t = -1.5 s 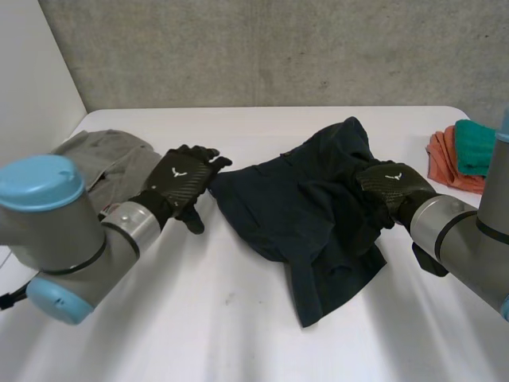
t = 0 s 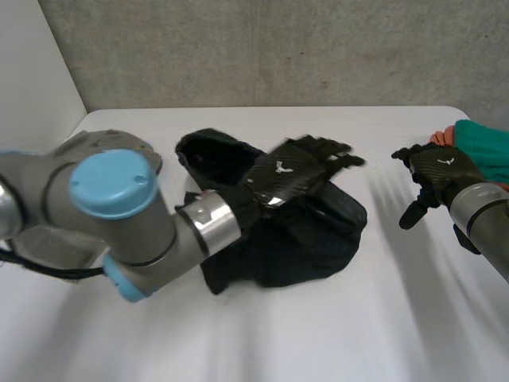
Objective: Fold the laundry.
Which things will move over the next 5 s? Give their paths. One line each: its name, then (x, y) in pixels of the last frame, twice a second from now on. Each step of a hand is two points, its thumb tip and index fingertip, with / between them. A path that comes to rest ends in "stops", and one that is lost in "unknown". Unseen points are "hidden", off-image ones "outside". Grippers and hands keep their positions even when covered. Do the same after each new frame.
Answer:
dark navy shorts: (269, 216) (266, 215) (261, 205) (254, 146) (258, 154) (255, 212) (251, 231) (254, 215) (254, 191) (270, 163) (282, 44)
left black robot hand: (310, 240)/(363, 162) (204, 302)/(235, 237) (215, 251)/(228, 223) (155, 139)/(165, 115) outside (130, 276)/(150, 229) (161, 368)/(191, 296) (167, 294)/(185, 261) (148, 223)/(160, 199) (126, 159)/(134, 151) outside
right black robot hand: (404, 225)/(393, 156) (382, 248)/(329, 199) (344, 227)/(321, 204) (383, 176)/(369, 162) outside (382, 261)/(348, 231) (372, 303)/(332, 259) (355, 260)/(332, 231) (372, 201)/(350, 177) (401, 149)/(388, 137) outside

